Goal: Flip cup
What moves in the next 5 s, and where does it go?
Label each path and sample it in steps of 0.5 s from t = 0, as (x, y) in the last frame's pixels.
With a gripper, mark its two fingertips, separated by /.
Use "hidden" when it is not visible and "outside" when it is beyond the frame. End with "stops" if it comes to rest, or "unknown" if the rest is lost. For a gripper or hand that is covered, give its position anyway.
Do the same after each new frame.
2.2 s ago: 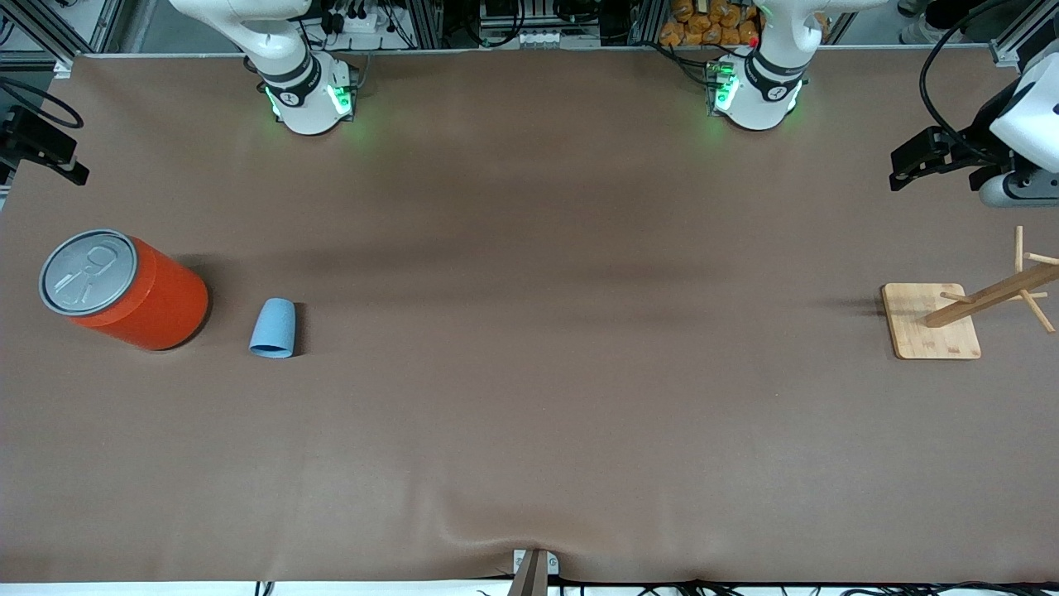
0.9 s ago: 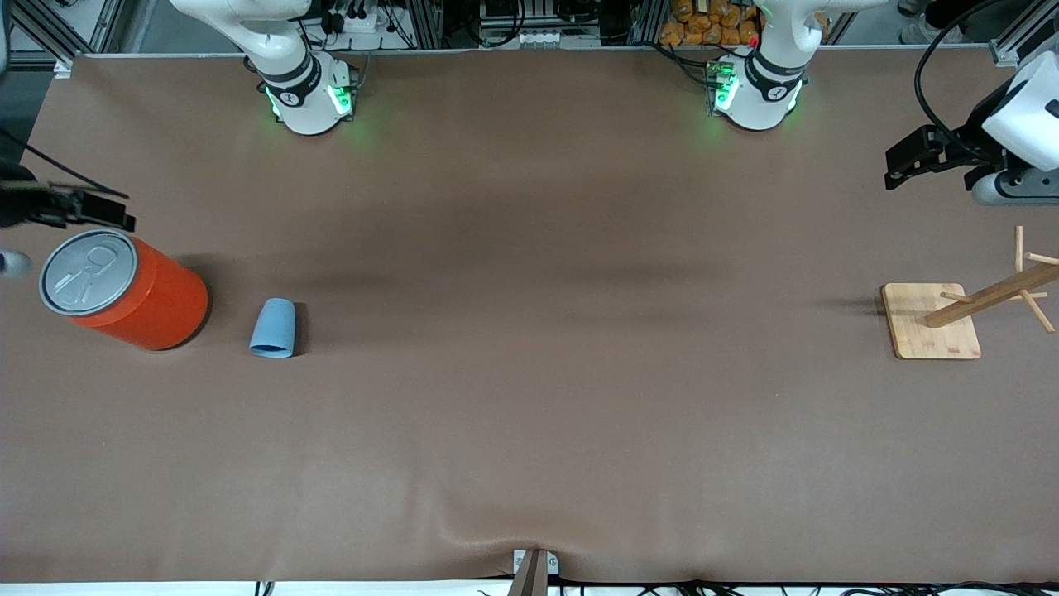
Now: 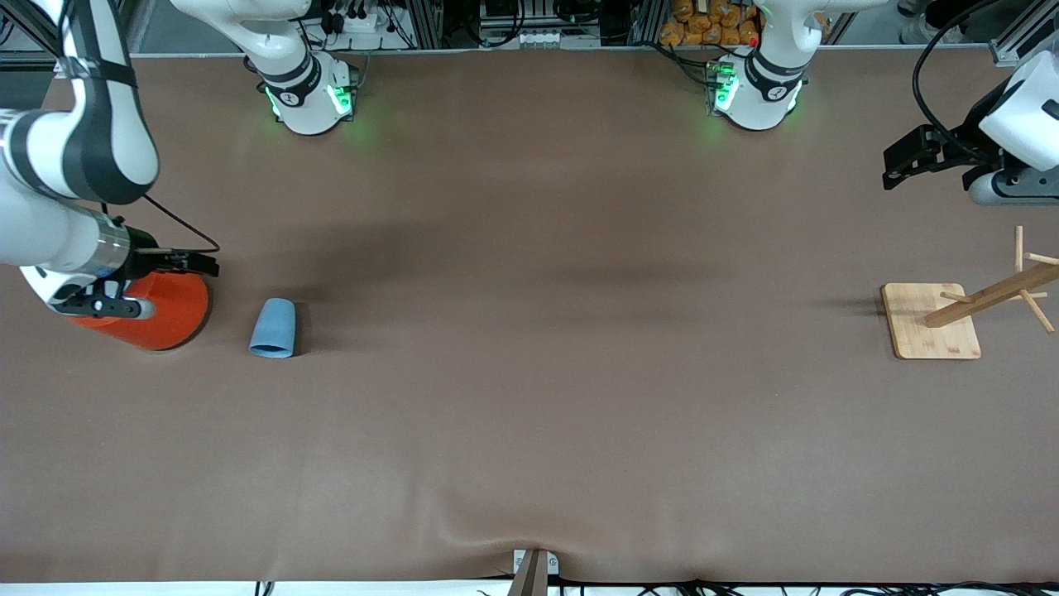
blue cup: (275, 328) (275, 328) (275, 328) (275, 328) (278, 328) (304, 330) (358, 323) (420, 315) (477, 315) (523, 309) (551, 287)
robot's left gripper: (887, 184)/(961, 184) (887, 184)/(961, 184) (888, 185)/(962, 184) (888, 185)/(961, 184) (890, 186)/(963, 184) (894, 187)/(967, 185) (893, 190)/(966, 188) (889, 201)/(961, 199) (880, 211)/(951, 210) (837, 230)/(900, 233) (770, 264)/(813, 274)
robot's right gripper: (167, 268)/(215, 271) (210, 291)/(256, 288) (224, 304)/(268, 300) (240, 314)/(283, 309) (255, 321)/(289, 318) (278, 322)/(311, 315) (317, 320)/(351, 306) (397, 309)/(428, 283) (452, 324)/(469, 290) (513, 322)/(514, 289) (544, 302)/(540, 272)

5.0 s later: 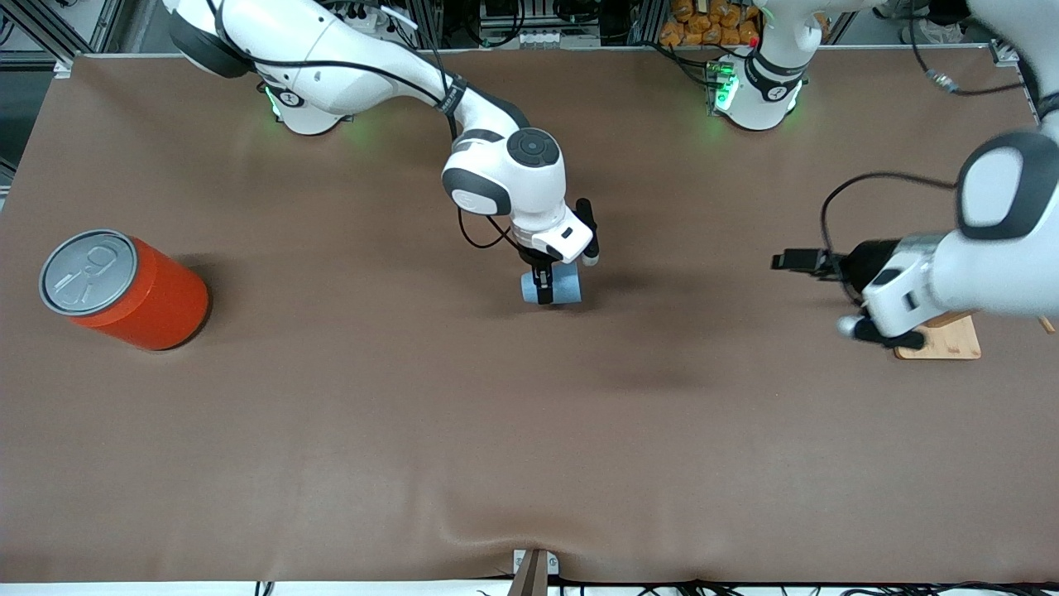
blue cup: (551, 286) (548, 290) (546, 291) (546, 292) (546, 293) (546, 293) (546, 293) (546, 293) (547, 293) (569, 303) (624, 335)
robot's left gripper: (774, 263)/(818, 272) (717, 273)/(755, 282) (664, 278)/(699, 285) (641, 284)/(676, 290) (610, 281)/(646, 288) (589, 287)/(624, 291) (564, 291)/(597, 292) (546, 287)/(574, 288) (547, 292)/(557, 293) (556, 298)/(560, 299) (603, 336)/(607, 336)
robot's right gripper: (544, 301)/(540, 272) (540, 304)/(538, 276) (538, 305)/(537, 277) (538, 307)/(537, 275) (539, 311)/(538, 274) (535, 284)/(535, 244) (495, 296)/(503, 252) (427, 332)/(452, 286) (349, 358)/(402, 327) (265, 405)/(328, 390) (176, 426)/(237, 416)

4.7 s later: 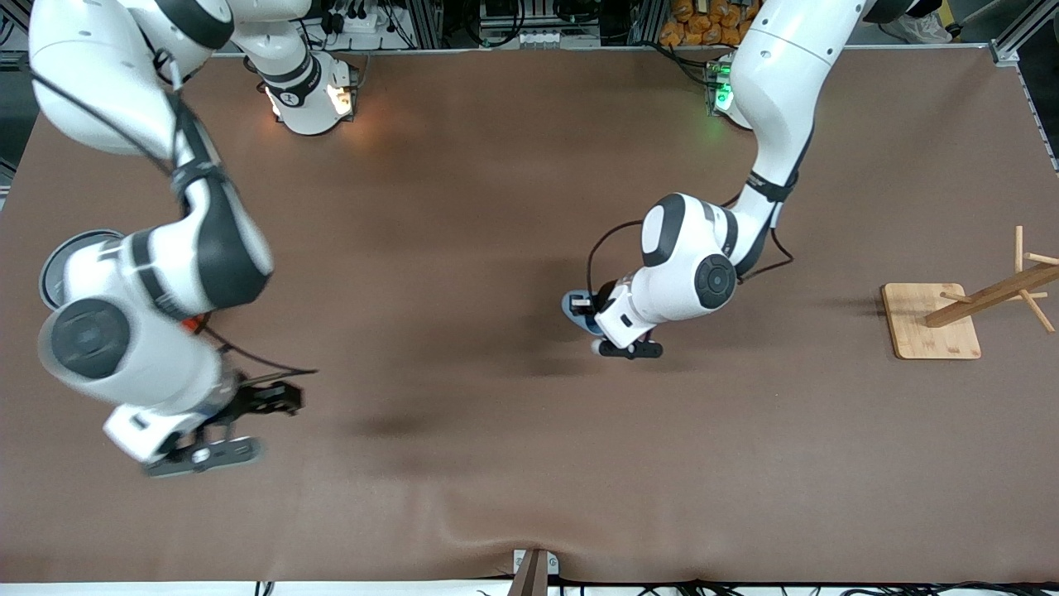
blue cup: (586, 311) (657, 355) hidden hidden hidden hidden (781, 407) stops
robot's left gripper: (575, 312)/(579, 312) (644, 361)/(649, 360) (709, 382)/(714, 381) (760, 407)/(765, 405) (759, 419)/(766, 417) (762, 428)/(803, 413) (796, 377)/(854, 361) (834, 286)/(899, 273) (840, 197)/(908, 196) (899, 182)/(975, 188) (872, 182)/(948, 184)
robot's right gripper: (225, 420)/(286, 410) (159, 423)/(217, 413) (107, 387)/(161, 387) (88, 307)/(140, 321) (75, 258)/(132, 270) (87, 230)/(145, 246) (77, 224)/(135, 240) (78, 240)/(139, 253) (60, 237)/(128, 246) stops

